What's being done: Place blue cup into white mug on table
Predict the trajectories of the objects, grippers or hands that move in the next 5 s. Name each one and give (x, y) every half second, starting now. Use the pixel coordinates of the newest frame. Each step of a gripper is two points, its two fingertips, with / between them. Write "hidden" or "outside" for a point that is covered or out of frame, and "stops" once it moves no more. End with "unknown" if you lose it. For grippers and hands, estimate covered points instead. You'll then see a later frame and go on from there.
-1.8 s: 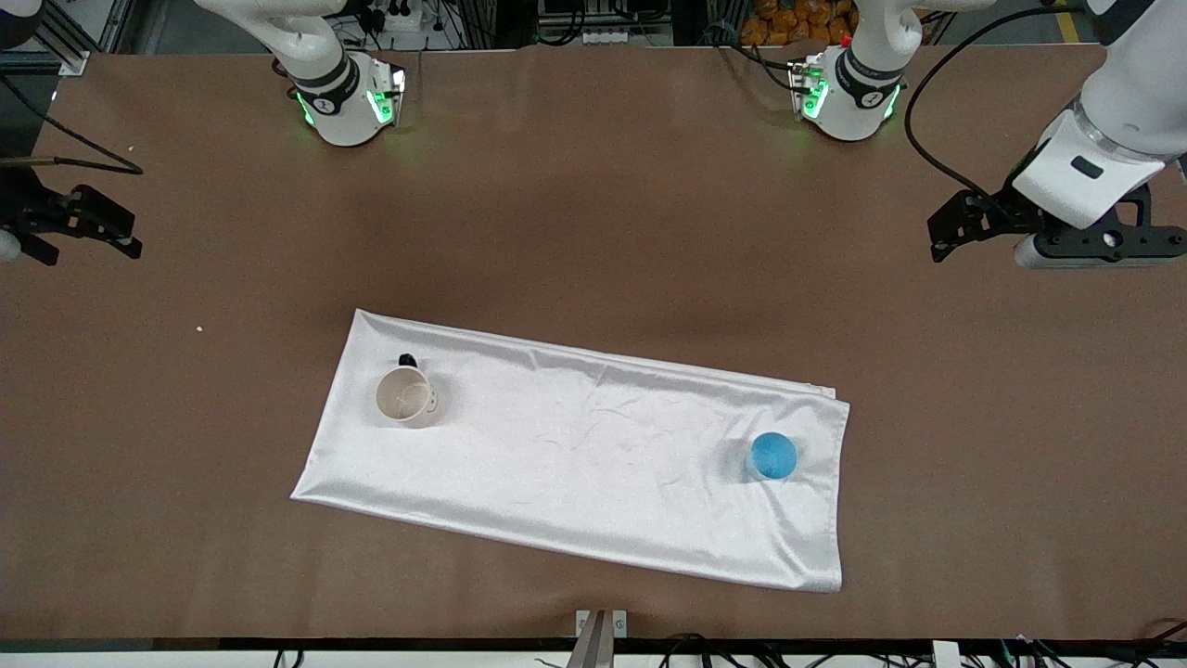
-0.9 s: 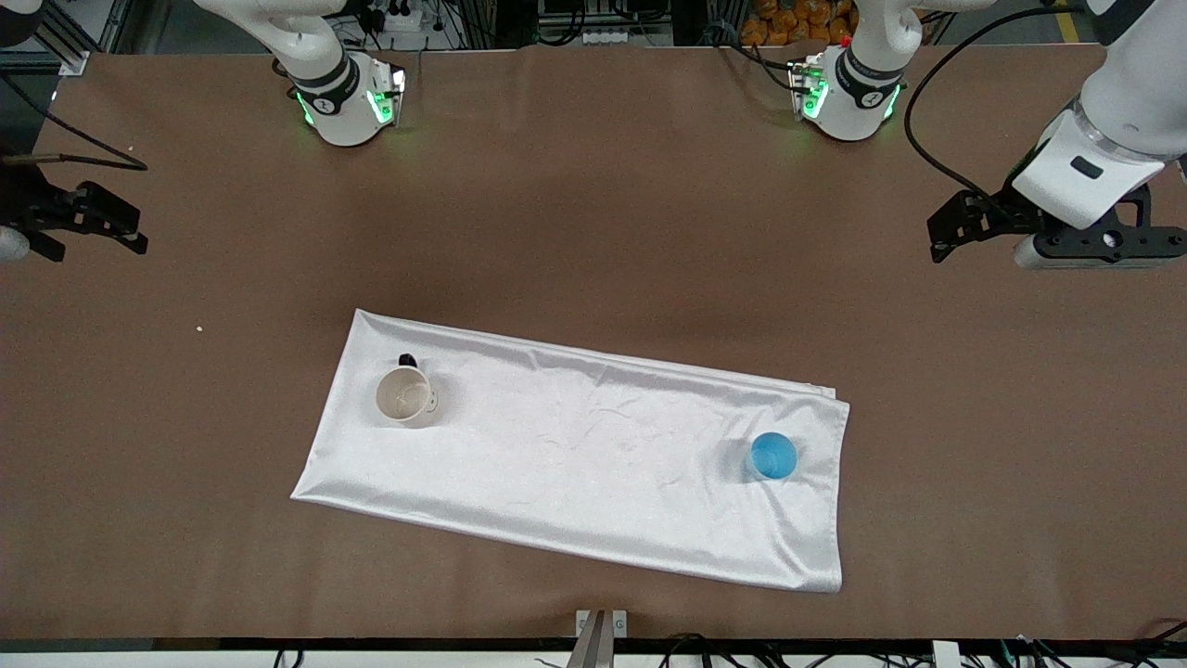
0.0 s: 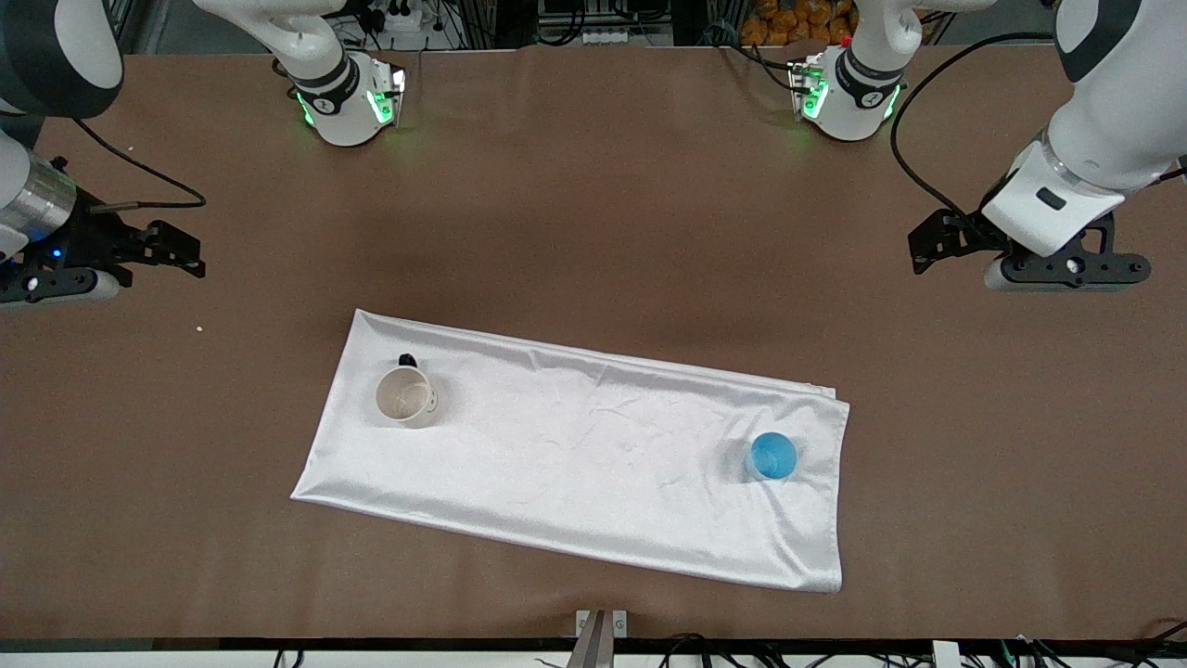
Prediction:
white mug with black handle: (406, 395) (406, 395) (406, 395) (406, 395) (406, 397) (406, 398) (410, 403) (420, 403) (468, 378) (517, 340) (557, 293)
robot's left gripper: (917, 269)/(992, 270) (887, 290)/(960, 294) (826, 346)/(894, 354) (785, 389)/(848, 399) (744, 402)/(802, 415) (728, 421)/(782, 439) (728, 435)/(779, 456) (725, 440)/(773, 461) (745, 452)/(757, 458) (750, 455)/(753, 456) (758, 467)/(761, 468)
robot's right gripper: (133, 280)/(200, 272) (173, 293)/(235, 284) (283, 311)/(335, 299) (376, 334)/(425, 325) (391, 356)/(439, 345) (401, 374)/(447, 362) (409, 381)/(434, 374) (416, 382)/(425, 379) (457, 368)/(466, 367) (531, 313)/(540, 313) (566, 267)/(574, 268)

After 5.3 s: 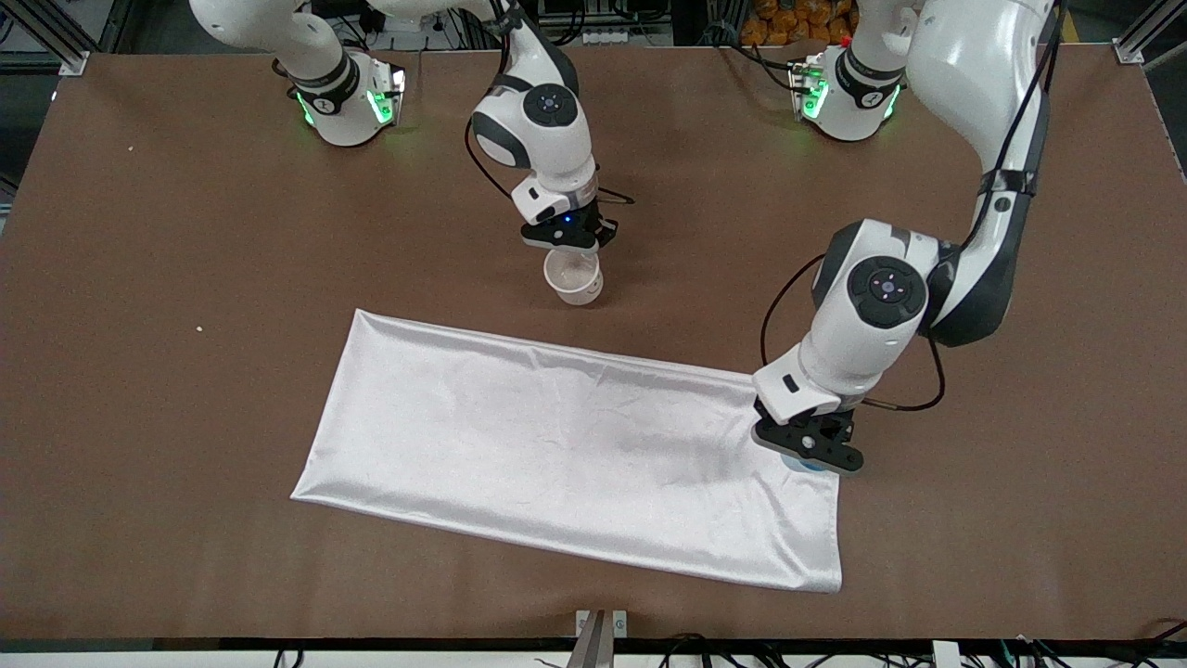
blue cup: (805, 449) (847, 372) (889, 294) (899, 269) (904, 267) (898, 266) (859, 263) (756, 262) (656, 273) (624, 274) (592, 274)
robot's left gripper: (784, 441)/(786, 442) (831, 348)/(835, 349) (866, 276)/(869, 277) (873, 259)/(876, 260) (877, 257)/(881, 257) (871, 258)/(874, 258) (829, 252)/(832, 253) (727, 246)/(730, 247) (630, 258)/(632, 260) (577, 278)/(579, 280) (559, 271)/(560, 272)
robot's right gripper: (581, 251)/(590, 253) (590, 238)/(599, 239) (584, 248)/(593, 249) (589, 255)/(597, 256) (579, 252)/(615, 256) (571, 236)/(620, 241) (530, 275)/(581, 280) (427, 350)/(481, 348) (324, 381)/(378, 380) (297, 378)/(350, 377) (233, 361)/(290, 365)

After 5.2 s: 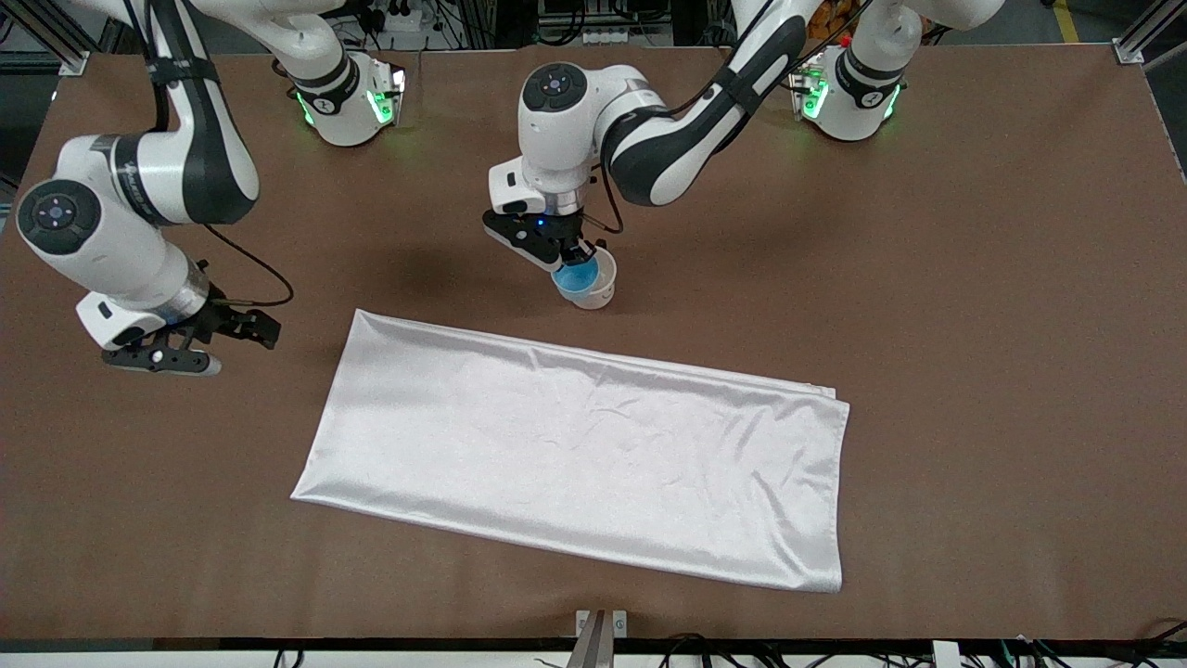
robot's left gripper: (554, 264)/(556, 265) (567, 266)/(569, 267) (570, 260)/(572, 261) (571, 256)/(573, 257) (569, 249)/(571, 250) (556, 243)/(580, 255) (556, 240)/(605, 260) (644, 229)/(703, 243) (758, 230)/(824, 238) (874, 262)/(949, 267) (920, 284)/(997, 285)
robot's right gripper: (209, 338)/(268, 343) (137, 244)/(207, 253) (89, 227)/(165, 235) (90, 259)/(166, 267) (45, 281)/(125, 286) (81, 279)/(152, 280) (88, 278)/(158, 278) (80, 276)/(152, 278) (84, 280)/(158, 281) (95, 280)/(170, 279) (86, 279)/(161, 279)

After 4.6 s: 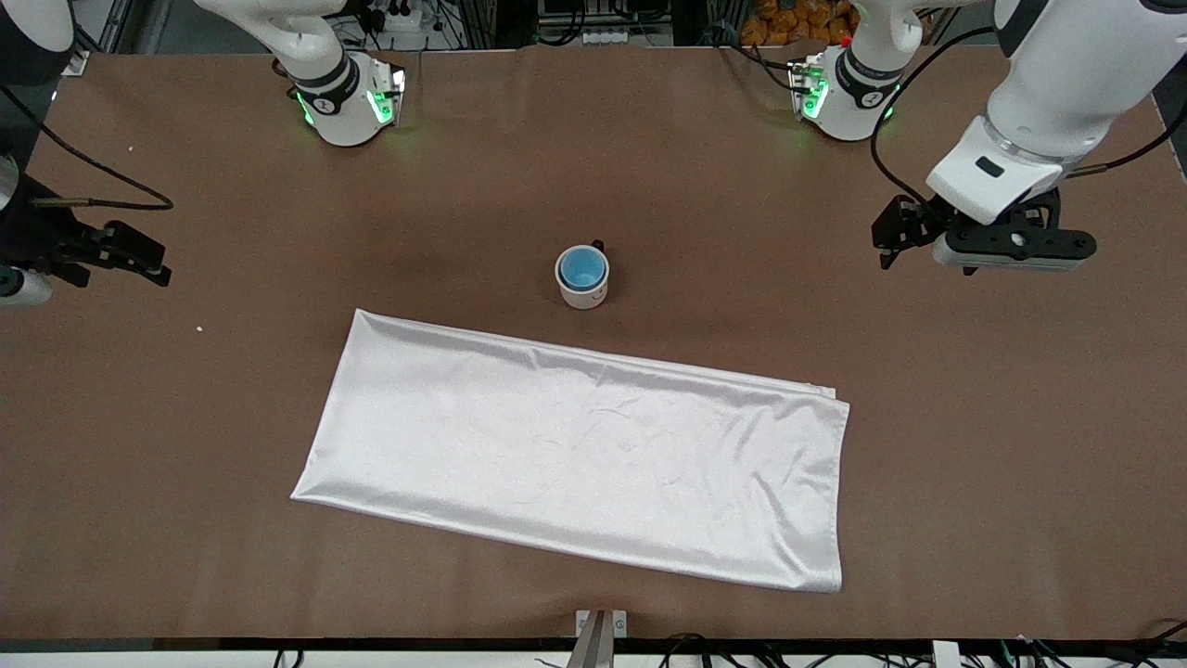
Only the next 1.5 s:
robot's left gripper: (885, 265)/(961, 270) (928, 284)/(1005, 285) (935, 258)/(1014, 259) (935, 234)/(1015, 237)

